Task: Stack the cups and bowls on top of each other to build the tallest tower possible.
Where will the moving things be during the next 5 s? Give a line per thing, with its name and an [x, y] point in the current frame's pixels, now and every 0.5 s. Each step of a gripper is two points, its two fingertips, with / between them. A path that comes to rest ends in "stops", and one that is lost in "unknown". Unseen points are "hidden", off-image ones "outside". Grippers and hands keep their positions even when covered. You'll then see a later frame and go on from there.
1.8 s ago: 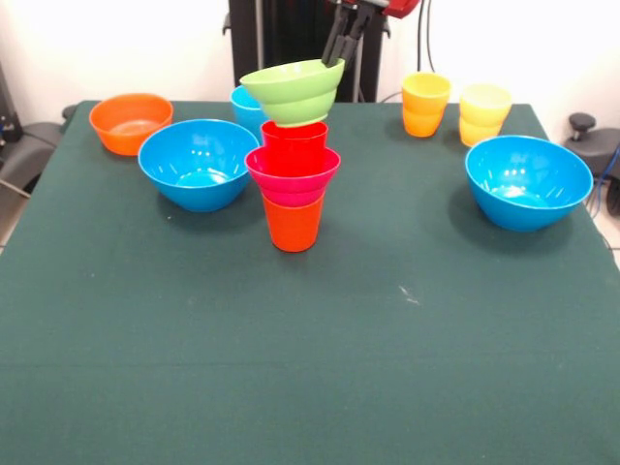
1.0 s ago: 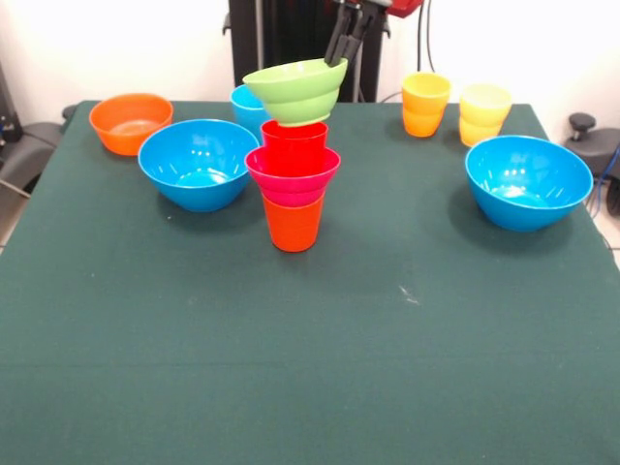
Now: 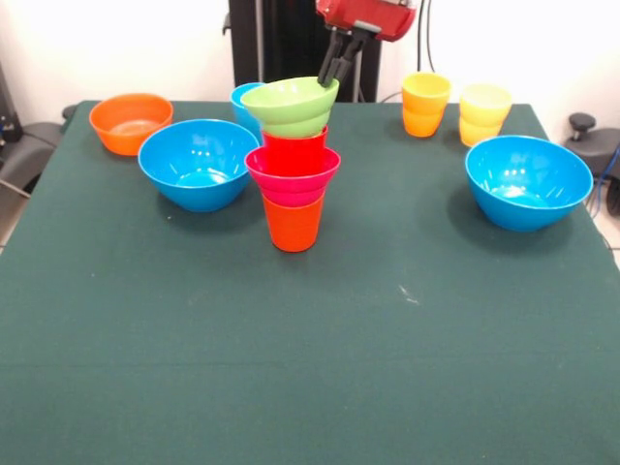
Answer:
gripper: [333, 88]/[333, 88] [332, 90]/[332, 90] [329, 89]/[329, 89] [329, 89]/[329, 89] [329, 89]/[329, 89] [328, 89]/[328, 89] [328, 89]/[328, 89] [328, 89]/[328, 89] [343, 92]/[313, 85] stops

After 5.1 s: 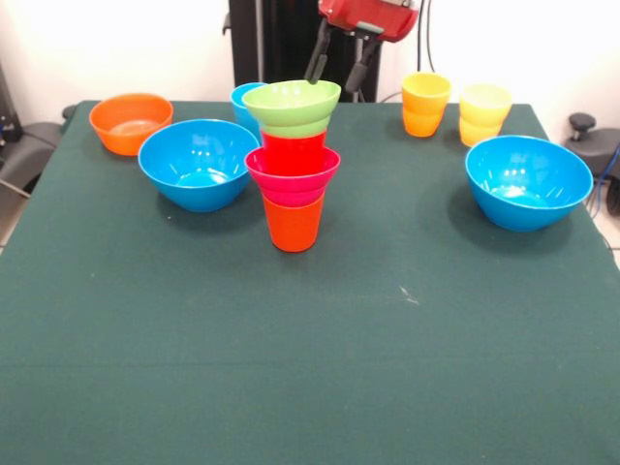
gripper: [350, 91]/[321, 84] [367, 87]/[339, 79] [388, 73]/[360, 64] [400, 68]/[368, 59] [414, 118]/[375, 112] [461, 180]/[422, 179] [492, 205]/[455, 209] [497, 215]/[461, 220] [499, 216]/[463, 221] [501, 216]/[465, 221] [497, 206]/[461, 211]

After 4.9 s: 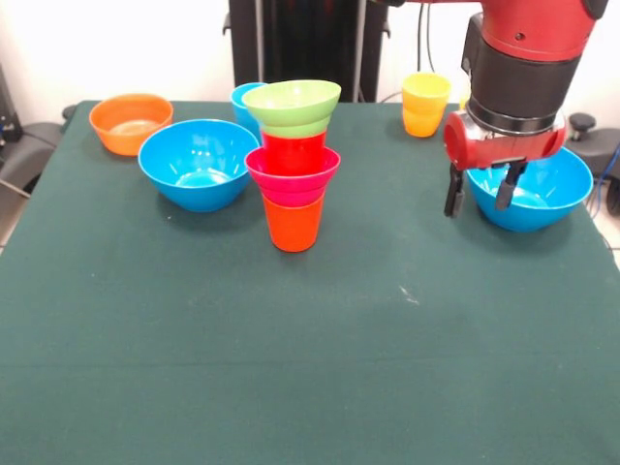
gripper: [498, 208]/[462, 213] [481, 165]/[443, 169] [463, 131]/[426, 135] [465, 110]/[429, 116] [463, 93]/[428, 100] [459, 85]/[426, 93] [466, 84]/[434, 93] [488, 106]/[457, 116] [490, 118]/[462, 129] stops

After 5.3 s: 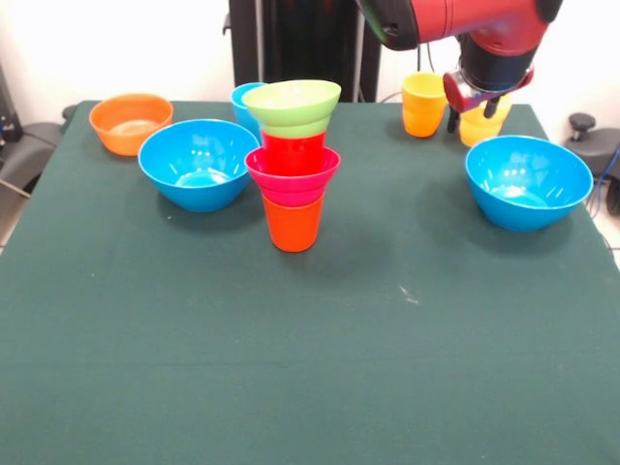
gripper: [488, 119]/[462, 130] [488, 117]/[461, 128] [491, 107]/[464, 119] [496, 104]/[469, 115] [495, 103]/[469, 114] [495, 97]/[469, 108] [494, 98]/[469, 110] [484, 100]/[460, 113] [475, 102]/[452, 114] [475, 109]/[453, 121] [489, 129]/[467, 141]

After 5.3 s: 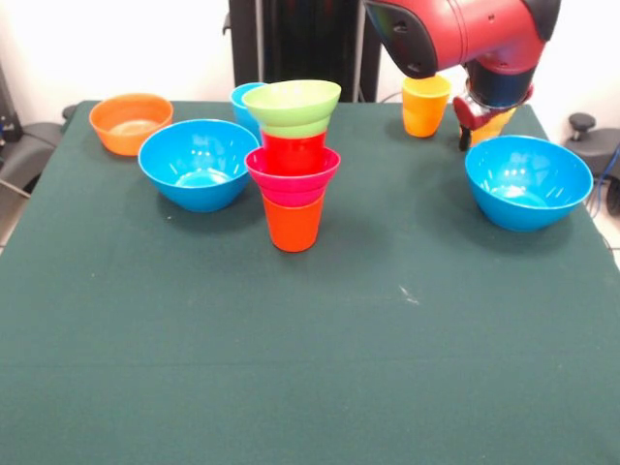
pale yellow cup: [489, 117] [502, 120] [505, 120] [501, 113] [483, 98] [438, 79] [416, 63] [428, 49] [423, 28] [397, 15] [377, 10]
gripper: [495, 136]/[474, 149] [488, 142]/[488, 142] [488, 142]/[488, 142] [483, 135]/[483, 135] [463, 118]/[463, 118] [419, 101]/[419, 101] [387, 83]/[387, 83] [403, 75]/[403, 75] [401, 52]/[401, 52] [366, 27]/[366, 27] [350, 23]/[350, 23]

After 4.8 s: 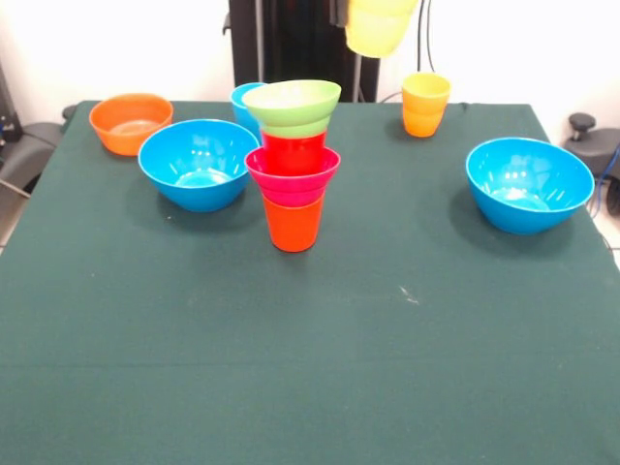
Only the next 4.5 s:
pale yellow cup: [382, 11] [370, 9] [354, 10] [347, 11] [338, 16] [331, 23] [333, 27] [332, 28] [312, 31] [307, 41]
gripper: [353, 23]/[353, 23] [340, 22]/[340, 22] [324, 22]/[324, 22] [320, 22]/[320, 22] [307, 31]/[307, 31] [301, 43]/[301, 43] [308, 46]/[308, 46] [305, 48]/[305, 48] [279, 52]/[279, 52] [280, 63]/[280, 63]

